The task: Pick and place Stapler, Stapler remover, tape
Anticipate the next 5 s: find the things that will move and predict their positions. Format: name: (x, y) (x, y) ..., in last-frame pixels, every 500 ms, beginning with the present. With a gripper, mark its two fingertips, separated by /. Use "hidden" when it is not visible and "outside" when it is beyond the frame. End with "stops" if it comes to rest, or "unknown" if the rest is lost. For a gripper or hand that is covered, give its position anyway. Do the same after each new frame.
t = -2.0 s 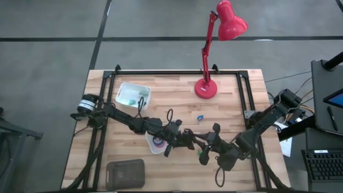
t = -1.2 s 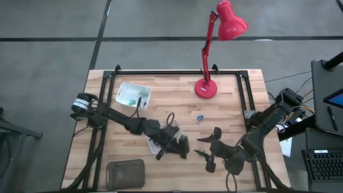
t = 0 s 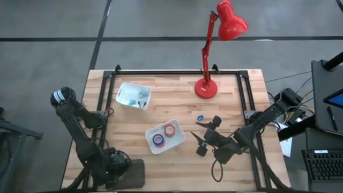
green staple remover: hidden hidden (202, 153) (202, 153) hidden hidden hidden hidden hidden (187, 166) (185, 165)
robot's left gripper: (120, 172)/(120, 174) (120, 173)/(120, 175) (121, 174)/(121, 177) (142, 155)/(142, 158) (152, 134)/(153, 137) (164, 137)/(164, 140) (164, 138)/(164, 141) (164, 138)/(164, 141) (169, 152)/(168, 155) (176, 160)/(175, 162) (181, 164)/(181, 166)
robot's right gripper: (191, 132)/(196, 123) (191, 131)/(196, 123) (190, 139)/(193, 131) (200, 146)/(202, 138) (202, 156)/(204, 148) (201, 158)/(201, 150) (203, 157)/(203, 151) (203, 156)/(203, 154) (190, 168)/(190, 166) stops

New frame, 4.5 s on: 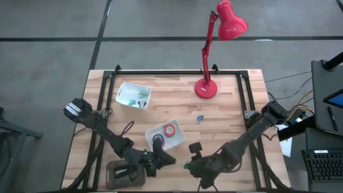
green staple remover: (187, 166) (185, 165) (183, 165) (182, 164) (182, 164) (183, 164) (175, 159) (154, 167) (134, 183) (138, 180) (137, 174)
robot's left gripper: (176, 160)/(175, 162) (181, 164)/(181, 166) (182, 162)/(181, 166) (182, 163)/(180, 168) (182, 163)/(181, 166) (181, 164)/(181, 166) (179, 160)/(179, 163) (148, 165)/(149, 167) (128, 183)/(129, 187) (138, 178)/(138, 181) (134, 173)/(135, 177)
robot's right gripper: (188, 168)/(188, 166) (188, 166)/(188, 164) (188, 166)/(187, 164) (183, 166)/(182, 164) (183, 166)/(182, 164) (183, 167)/(182, 164) (193, 168)/(190, 161) (192, 164)/(190, 157) (191, 163)/(189, 158) (187, 161)/(185, 156) (186, 161)/(185, 157)

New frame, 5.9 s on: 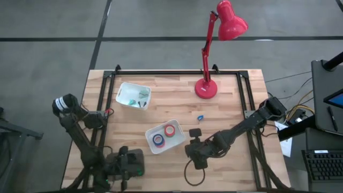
blue staple remover: (200, 118) hidden hidden hidden hidden hidden hidden hidden hidden (186, 131) (183, 132)
robot's left gripper: (141, 164)/(141, 171) (157, 156)/(157, 163) (159, 156)/(159, 163) (159, 156)/(159, 164) (159, 156)/(159, 164) (159, 156)/(159, 164) (159, 156)/(159, 164) (160, 156)/(160, 164) (163, 150)/(164, 157) (167, 135)/(169, 141) (170, 130)/(173, 137)
robot's right gripper: (188, 151)/(188, 148) (195, 139)/(195, 137) (200, 124)/(200, 120) (202, 119)/(202, 112) (202, 120)/(201, 113) (200, 121)/(200, 114) (200, 121)/(200, 116) (200, 120)/(200, 118) (196, 125)/(196, 123) (189, 130)/(189, 128) (181, 131)/(181, 130)

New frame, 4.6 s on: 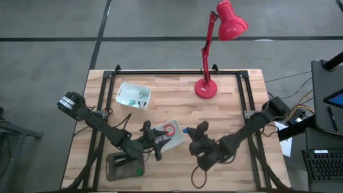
blue staple remover: (186, 131) (183, 132) (180, 133) (176, 134) (177, 134) (178, 134) (176, 138) (160, 159) (144, 167) (133, 167) (132, 169)
robot's left gripper: (168, 132)/(171, 139) (170, 131)/(173, 137) (173, 131)/(175, 137) (176, 131)/(178, 137) (177, 132)/(178, 135) (177, 133)/(178, 135) (176, 137)/(177, 140) (163, 160)/(163, 164) (137, 168)/(136, 172) (130, 167)/(130, 170) (130, 167)/(130, 171)
robot's right gripper: (188, 130)/(188, 129) (180, 131)/(180, 130) (178, 133)/(178, 132) (178, 133)/(178, 132) (178, 133)/(178, 132) (178, 135)/(178, 133) (182, 137)/(185, 134) (188, 137)/(191, 131) (188, 134)/(191, 128) stops

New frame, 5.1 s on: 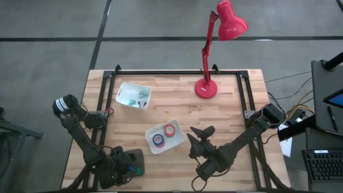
robot's left gripper: (130, 166)/(131, 171) (144, 145)/(145, 150) (162, 137)/(162, 137) (162, 130)/(162, 130) (148, 124)/(148, 125) (141, 121)/(141, 121) (134, 118)/(134, 118) stops
robot's right gripper: (188, 133)/(191, 127) (187, 131)/(189, 126) (185, 130)/(185, 130) (186, 128)/(186, 128) (197, 120)/(197, 120) (206, 120)/(206, 120) (214, 117)/(214, 117) (216, 121)/(216, 121) (217, 116)/(217, 116) stops

